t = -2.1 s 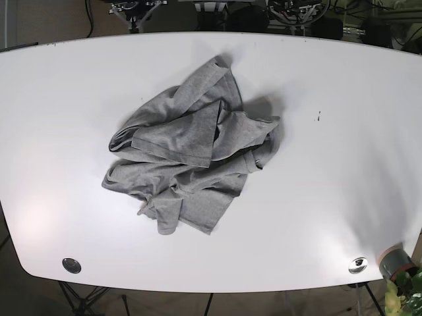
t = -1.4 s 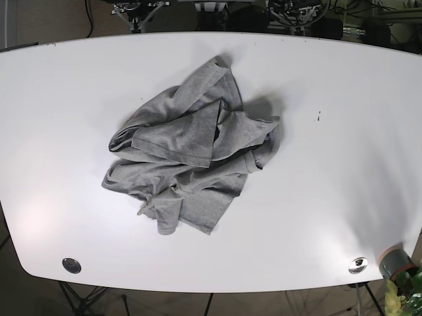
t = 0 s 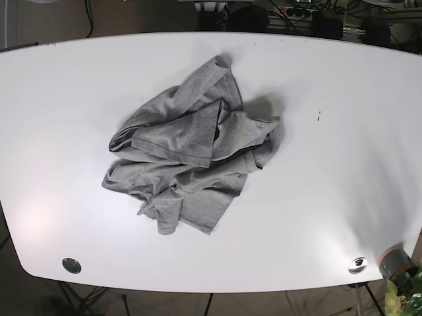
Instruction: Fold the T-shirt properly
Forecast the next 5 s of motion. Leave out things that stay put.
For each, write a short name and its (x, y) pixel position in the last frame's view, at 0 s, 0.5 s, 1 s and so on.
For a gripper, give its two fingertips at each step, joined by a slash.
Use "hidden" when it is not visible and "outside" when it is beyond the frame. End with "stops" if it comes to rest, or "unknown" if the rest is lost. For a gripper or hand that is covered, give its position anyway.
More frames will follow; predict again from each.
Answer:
robot's left gripper: outside outside (322, 9)/(293, 7) (330, 12)/(301, 10) (352, 36)/(322, 36) (359, 74)/(323, 76) (358, 94)/(323, 98) (362, 101)/(327, 105) (385, 101)/(352, 110) stops
robot's right gripper: outside outside outside (134, 3)/(132, 3) (131, 53)/(129, 54) (129, 102)/(127, 103) (153, 142)/(132, 149) (218, 144)/(190, 167) (265, 113)/(250, 144) (277, 112)/(267, 143) (269, 121)/(262, 150)

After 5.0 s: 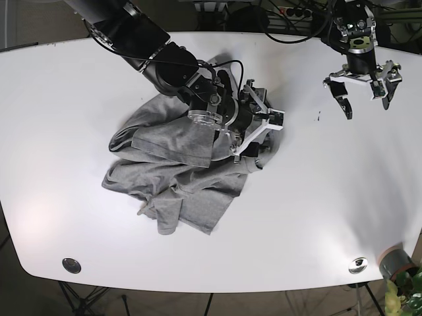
grey T-shirt: (191, 150) (191, 150) (191, 150) (190, 152) (190, 160) (195, 173) (202, 180) (201, 184) (200, 188) (200, 193) (210, 213)
robot's left gripper: (385, 102)/(352, 110) (384, 100)/(351, 109) (385, 101)/(352, 109) (384, 101)/(351, 109) (354, 107)/(319, 111) (299, 112)/(263, 103) (254, 115)/(216, 96) (235, 115)/(203, 90) (241, 106)/(212, 82) (255, 120)/(253, 119) (324, 195)/(322, 194)
robot's right gripper: (269, 121)/(262, 150) (268, 111)/(264, 140) (261, 127)/(258, 144) (263, 147)/(262, 149) (240, 240)/(239, 242) (209, 315)/outside (205, 304)/(203, 306) (203, 301)/(202, 303) (186, 307)/(184, 308) (151, 313)/(149, 314) outside

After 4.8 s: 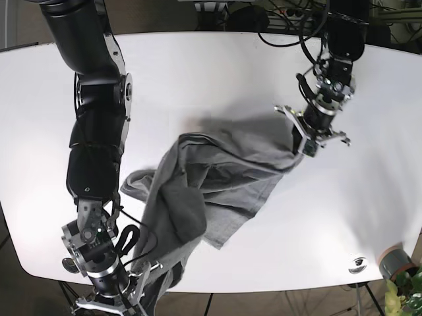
grey T-shirt: (201, 196) (223, 238) (274, 280) (249, 267) (225, 219) (218, 177) (221, 157) (221, 153) stops
robot's left gripper: (300, 156)/(298, 155) (362, 243)/(360, 242) outside (417, 281)/(415, 281) (396, 202)/(394, 202) (382, 132)/(380, 132) (386, 100)/(384, 100) (384, 95)/(382, 95) (381, 108)/(380, 107) (401, 124)/(377, 120) (408, 133)/(383, 130)
robot's right gripper: outside outside outside (58, 307)/(56, 307) (69, 211)/(67, 211) (78, 150)/(76, 150) (85, 122)/(84, 122) (84, 111)/(82, 111) (85, 110)/(84, 110) (85, 111)/(83, 111) (102, 121)/(81, 118)

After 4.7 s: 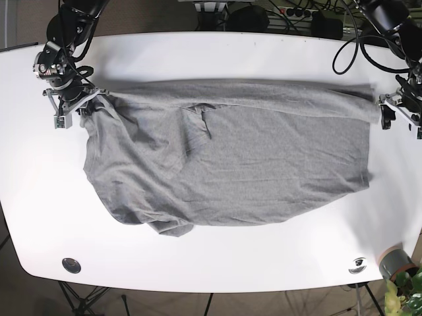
grey T-shirt: (220, 150) (220, 150) (220, 150) (220, 150) (219, 150) (216, 151) (215, 151) (215, 151) (215, 151) (215, 148) (216, 133)
robot's left gripper: (409, 131)/(385, 129) (397, 127)/(373, 124) (367, 119)/(347, 113) (364, 111)/(346, 107) (366, 111)/(347, 106) (372, 110)/(353, 106) (376, 119)/(357, 114) (389, 113)/(365, 109) (377, 100)/(355, 98) (365, 100)/(362, 100) (370, 77)/(366, 76)
robot's right gripper: (90, 114)/(86, 114) (94, 126)/(71, 121) (128, 123)/(104, 130) (129, 118)/(118, 122) (96, 131)/(95, 131) (101, 142)/(83, 144) (86, 125)/(64, 124) (90, 102)/(69, 101) (85, 105)/(75, 104) (82, 103)/(80, 103) (79, 84)/(77, 84)

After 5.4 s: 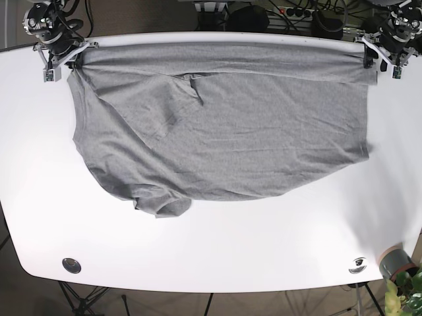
robot's left gripper: (383, 68)/(367, 65) (387, 73)/(368, 68) (393, 113)/(374, 108) (395, 148)/(375, 145) (392, 159)/(373, 157) (391, 156)/(372, 155) (391, 155)/(372, 153) (380, 158)/(354, 157) (370, 158)/(345, 160) (359, 165)/(338, 165) (354, 172)/(354, 172)
robot's right gripper: (78, 66)/(75, 65) (83, 70)/(63, 69) (85, 101)/(54, 101) (93, 143)/(65, 145) (110, 178)/(85, 183) (124, 191)/(100, 199) (123, 189)/(106, 192) (112, 192)/(110, 193) (110, 194)/(108, 194) (110, 194)/(108, 194) (106, 201)/(105, 201)

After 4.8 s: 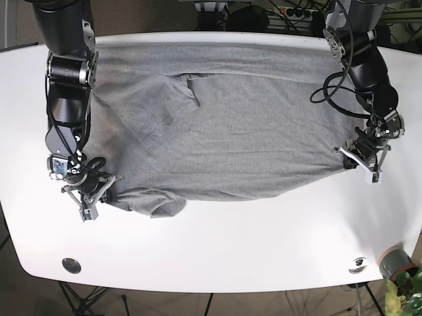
grey T-shirt: (211, 122) (213, 119) (215, 116) (217, 107) (214, 97) (210, 92) (214, 94) stops
robot's left gripper: (349, 169)/(349, 169) (356, 177)/(355, 177) (366, 166)/(365, 166) (373, 153)/(372, 153) (376, 128)/(375, 128) (390, 116)/(368, 110) (390, 133)/(368, 127) (376, 120)/(355, 115) (378, 112)/(357, 107) (383, 114)/(363, 111) (390, 145)/(364, 143)
robot's right gripper: (108, 199)/(107, 199) (102, 200)/(101, 200) (82, 184)/(80, 185) (77, 153)/(75, 153) (81, 121)/(80, 121) (87, 102)/(65, 105) (89, 131)/(65, 136) (123, 140)/(101, 148) (139, 151)/(118, 159) (145, 150)/(126, 157) (143, 153)/(141, 154)

